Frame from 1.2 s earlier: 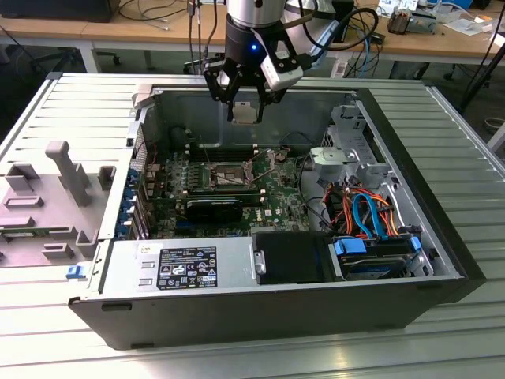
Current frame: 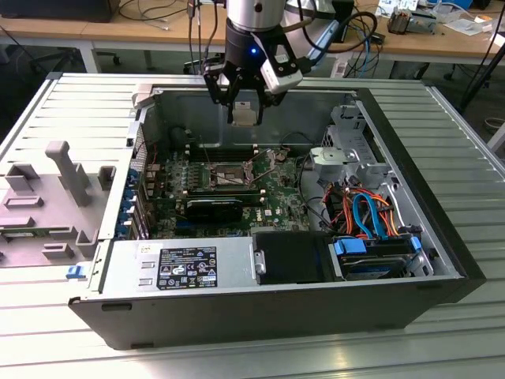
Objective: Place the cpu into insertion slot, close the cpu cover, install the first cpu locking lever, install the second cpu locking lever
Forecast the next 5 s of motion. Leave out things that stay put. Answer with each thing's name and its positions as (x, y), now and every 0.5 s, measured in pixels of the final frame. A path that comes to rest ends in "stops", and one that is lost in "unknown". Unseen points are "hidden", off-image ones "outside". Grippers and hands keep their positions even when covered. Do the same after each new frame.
square silver CPU: (245, 117) (245, 118) (245, 120) (245, 121) (245, 122) (245, 123) (245, 123) (245, 125) stops

